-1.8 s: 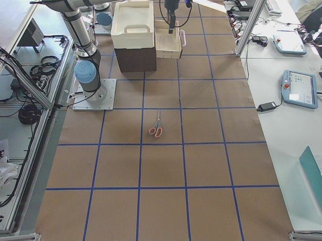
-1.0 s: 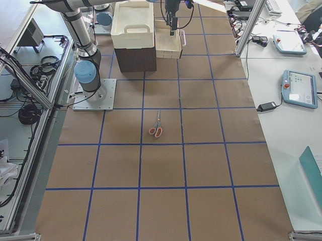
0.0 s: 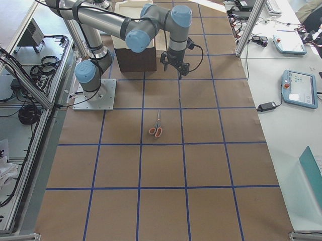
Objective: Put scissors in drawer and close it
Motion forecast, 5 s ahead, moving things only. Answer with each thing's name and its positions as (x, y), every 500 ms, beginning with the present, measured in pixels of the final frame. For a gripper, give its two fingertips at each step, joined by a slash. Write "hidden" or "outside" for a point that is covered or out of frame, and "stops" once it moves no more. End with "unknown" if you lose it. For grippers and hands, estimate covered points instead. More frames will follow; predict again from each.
orange-handled scissors: (157, 126) (157, 126) (157, 126) (157, 126) (157, 126) (157, 126) (160, 123) (175, 109) (185, 93) (181, 72) (177, 50)
robot's right gripper: (167, 68)/(180, 76) (159, 100)/(174, 105) (157, 115)/(171, 117) (154, 119)/(168, 121) (153, 121)/(167, 123) (155, 124)/(161, 125) (156, 125)/(161, 126) (169, 119)/(175, 120) (187, 88)/(193, 88) (186, 53)/(191, 53) (178, 36)/(183, 36)

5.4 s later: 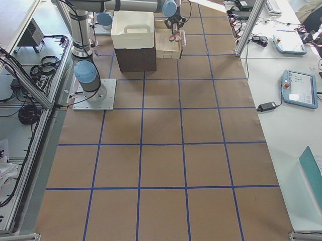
orange-handled scissors: (175, 35) (172, 36) (169, 38) (167, 39) stops
robot's left gripper: outside outside outside outside outside outside outside outside outside outside/(187, 4) (189, 11)/(193, 17)
robot's right gripper: (173, 33)/(178, 33) (169, 34)/(174, 33) (167, 36)/(171, 36) (165, 37)/(169, 38) (165, 38)/(169, 39) (164, 39)/(169, 39) (162, 35)/(174, 36) (167, 28)/(179, 29) (171, 28)/(184, 31) (173, 29)/(183, 36) (175, 29)/(178, 38)

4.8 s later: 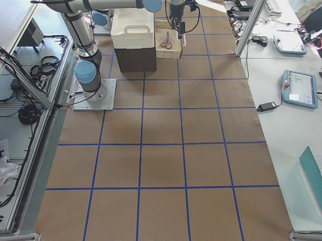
orange-handled scissors: (167, 41) (167, 41) (167, 41) (167, 41) (167, 41) (165, 41) (163, 41) (160, 40) (157, 40) (154, 40) hidden
wooden drawer with white handle: (169, 39) (169, 39) (169, 39) (169, 39) (169, 39) (167, 39) (164, 38) (161, 38) (158, 38) (155, 38) (151, 38)
robot's left gripper: (188, 5)/(191, 11) (190, 20)/(195, 26) (188, 29)/(193, 36) (184, 30)/(189, 37) (181, 30)/(186, 37) (180, 29)/(184, 36) (177, 26)/(181, 34) (173, 25)/(177, 33) (170, 25)/(174, 33) (167, 25)/(171, 34) (163, 25)/(167, 35)

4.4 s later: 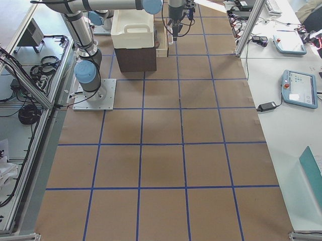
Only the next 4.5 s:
wooden drawer with white handle: (155, 38) (152, 38) (149, 38) (145, 38) stops
robot's left gripper: (167, 25)/(172, 34) (164, 25)/(168, 35) (161, 26)/(165, 35) (158, 26)/(162, 36) (157, 26)/(160, 36) (157, 25)/(161, 36) (170, 23)/(174, 31) (183, 10)/(189, 17) outside/(190, 4) outside

